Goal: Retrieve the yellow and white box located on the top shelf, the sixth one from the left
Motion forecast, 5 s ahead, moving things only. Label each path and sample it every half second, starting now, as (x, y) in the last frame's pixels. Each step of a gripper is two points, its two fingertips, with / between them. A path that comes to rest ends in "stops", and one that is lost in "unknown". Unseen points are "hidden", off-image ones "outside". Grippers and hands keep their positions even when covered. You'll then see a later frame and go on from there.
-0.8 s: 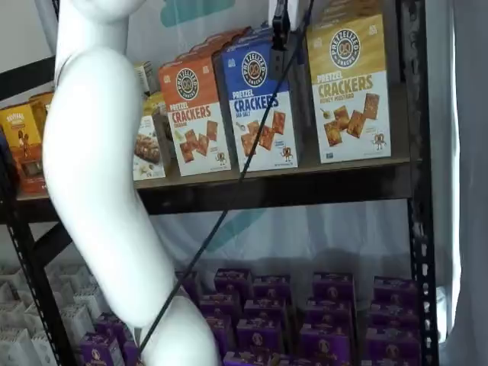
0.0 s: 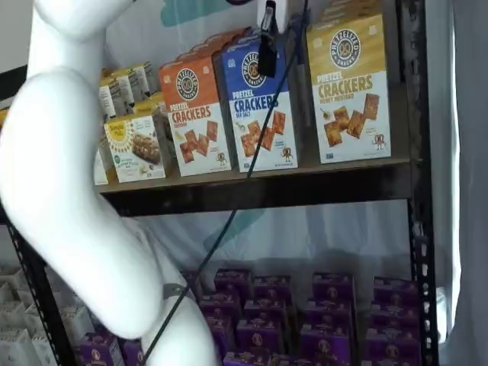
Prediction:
gripper: (267, 72)/(279, 41) (283, 55)/(294, 14) (298, 45)/(305, 2) (307, 50)/(312, 10) (316, 53)/(319, 16) (323, 56)/(326, 20) (325, 56)/(327, 23) (325, 55)/(327, 28) (325, 57)/(327, 35) (324, 62)/(327, 41) (326, 62)/(328, 44)

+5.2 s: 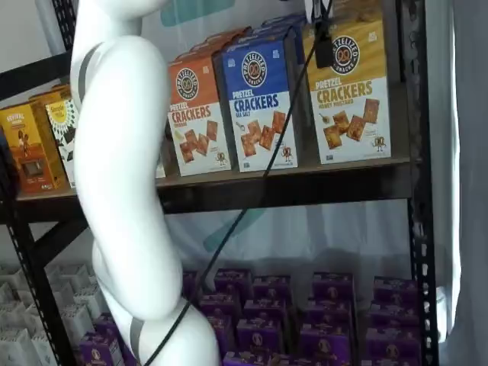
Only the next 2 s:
yellow and white pretzel cracker box: (348, 93) (347, 93) (344, 93) (333, 102) (318, 118)
gripper: (326, 62)/(328, 45) (326, 61)/(328, 47) (323, 60)/(325, 45) (311, 67)/(314, 53) (289, 89)/(294, 75)

